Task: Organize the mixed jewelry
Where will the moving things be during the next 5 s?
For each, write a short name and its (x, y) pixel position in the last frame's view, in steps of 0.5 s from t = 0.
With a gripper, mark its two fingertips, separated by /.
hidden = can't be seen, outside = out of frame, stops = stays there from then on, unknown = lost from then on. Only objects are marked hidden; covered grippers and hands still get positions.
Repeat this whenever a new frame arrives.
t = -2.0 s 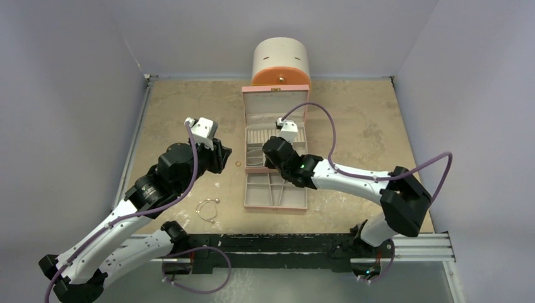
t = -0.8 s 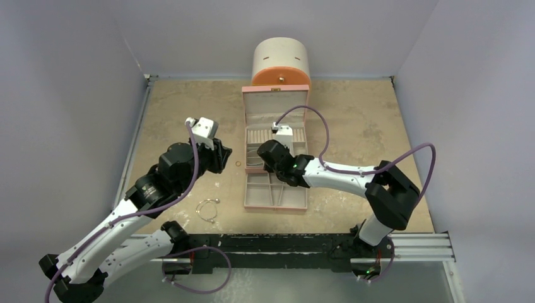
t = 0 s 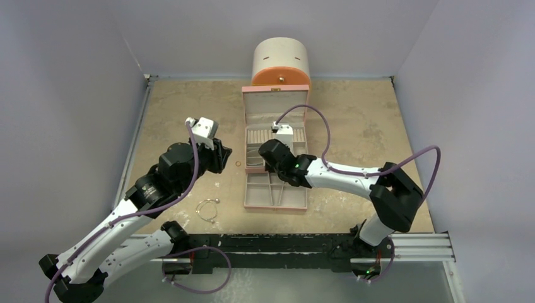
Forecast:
robot's left gripper: (224, 146)/(230, 149) (224, 146)/(230, 149) (229, 149)/(235, 152) (250, 172)/(255, 175) (258, 188)/(262, 191) (261, 191)/(264, 193) (262, 193)/(264, 194) (263, 194)/(264, 195) (264, 194)/(264, 194) (263, 192)/(263, 192) (262, 188)/(263, 188)
robot's right gripper: (269, 159)/(269, 159) (266, 155)/(266, 155) (260, 172)/(260, 172) (265, 198)/(265, 198) (267, 204)/(267, 204) (263, 201)/(263, 201) (263, 201)/(263, 201) (263, 201)/(263, 201) (263, 201)/(263, 201) (264, 197)/(263, 196) (266, 193)/(265, 189)

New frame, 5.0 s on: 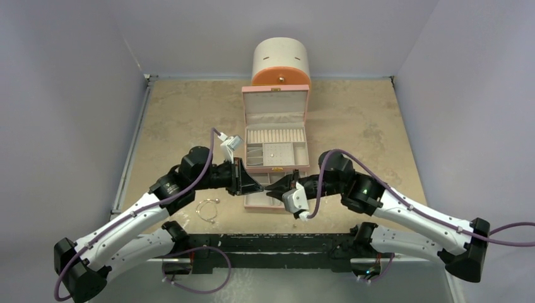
small stud earring: (303, 223) (303, 223) (303, 223) hidden hidden hidden hidden (258, 212) (257, 209) stops
robot's left gripper: (262, 188)/(263, 188) (240, 166)/(245, 168) (225, 158)/(232, 161) (225, 162)/(232, 165) (225, 163)/(232, 166) (225, 164)/(232, 167) (229, 167)/(236, 171) (245, 183)/(251, 187) (253, 196)/(257, 200) (255, 200)/(259, 204) (255, 203)/(258, 206)
robot's right gripper: (266, 193)/(265, 189) (282, 192)/(284, 189) (300, 219)/(303, 218) (300, 226)/(304, 226) (295, 222)/(298, 222) (297, 223)/(297, 223) (280, 218)/(280, 218) (261, 215)/(261, 215) (257, 210)/(257, 210) stops

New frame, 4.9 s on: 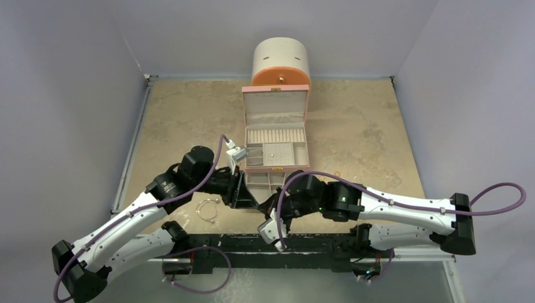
small stud earring: (257, 207) (257, 206) (257, 206) (257, 206) (257, 204) (256, 203) (255, 201) (254, 197) (253, 196) (251, 203) (252, 214)
robot's left gripper: (255, 202)/(259, 206) (256, 205)/(258, 207) (256, 207)/(257, 207) (257, 205)/(258, 206) (257, 204)/(258, 205) (258, 202)/(258, 203) (257, 199)/(257, 200) (256, 195)/(257, 195) (255, 193)/(256, 193) (254, 189)/(257, 191) (254, 178)/(258, 180)
robot's right gripper: (258, 208)/(258, 208) (257, 207)/(257, 207) (258, 207)/(258, 207) (259, 207)/(259, 207) (258, 207)/(257, 206) (257, 208)/(257, 206) (255, 207)/(255, 204) (252, 202)/(252, 199) (252, 198)/(252, 198) (251, 201)/(251, 201) (250, 214)/(250, 214)

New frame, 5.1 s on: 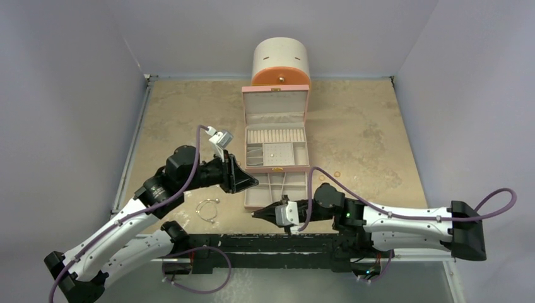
small stud earring: (252, 215) (264, 223) (268, 231) (256, 233) (247, 218) (242, 206) (251, 170) (262, 163) (273, 156) stops
robot's left gripper: (254, 178)/(258, 181) (252, 193)/(255, 197) (252, 198)/(254, 203) (252, 213)/(250, 220) (244, 213)/(241, 223) (244, 198)/(243, 209) (230, 177)/(235, 185) (226, 171)/(234, 178) stops
robot's right gripper: (251, 215)/(251, 215) (264, 224)/(264, 224) (268, 233)/(268, 233) (257, 239)/(257, 239) (247, 218)/(247, 218) (241, 210)/(241, 210) (256, 168)/(256, 168) (275, 164)/(275, 164) (275, 154)/(275, 154) stops

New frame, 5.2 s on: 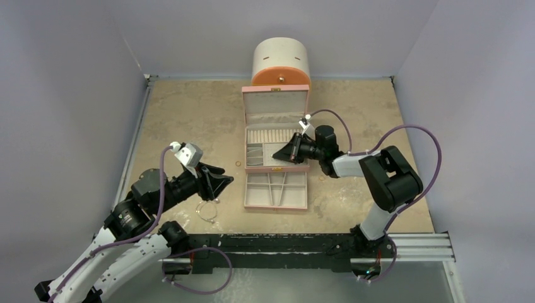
robot's right gripper: (273, 155)/(273, 155) (273, 156)/(273, 156) (273, 156)/(275, 157) (277, 155)/(279, 156) (281, 148)/(285, 146) (274, 152)/(276, 146) (273, 157)/(276, 153) (269, 158)/(272, 155) (269, 158)/(272, 155) (272, 151)/(276, 148) (277, 156)/(287, 153)

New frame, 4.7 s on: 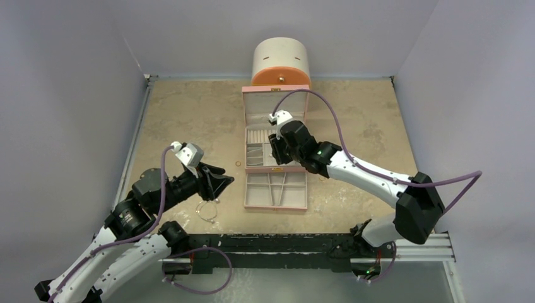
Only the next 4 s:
robot's right gripper: (274, 153)/(280, 150) (275, 154)/(283, 153) (270, 159)/(277, 160) stops

